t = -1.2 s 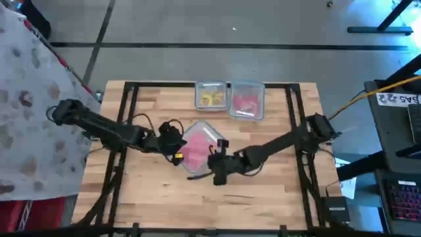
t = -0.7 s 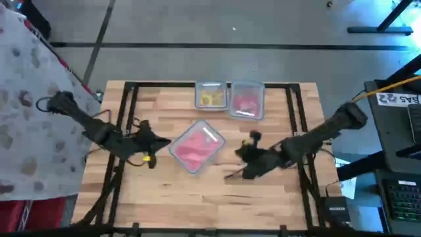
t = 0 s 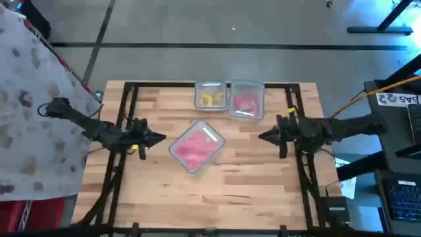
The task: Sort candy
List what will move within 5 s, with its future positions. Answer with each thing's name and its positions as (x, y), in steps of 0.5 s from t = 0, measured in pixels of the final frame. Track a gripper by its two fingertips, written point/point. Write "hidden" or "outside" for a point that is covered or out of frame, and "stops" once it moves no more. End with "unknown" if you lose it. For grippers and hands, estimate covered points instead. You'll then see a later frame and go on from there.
robot's right gripper: (258, 137)/(258, 137) (262, 139)/(262, 139) (263, 148)/(263, 148) (258, 146)/(258, 146) (257, 147)/(257, 147) (257, 147)/(257, 147) (258, 146)/(258, 146) stops

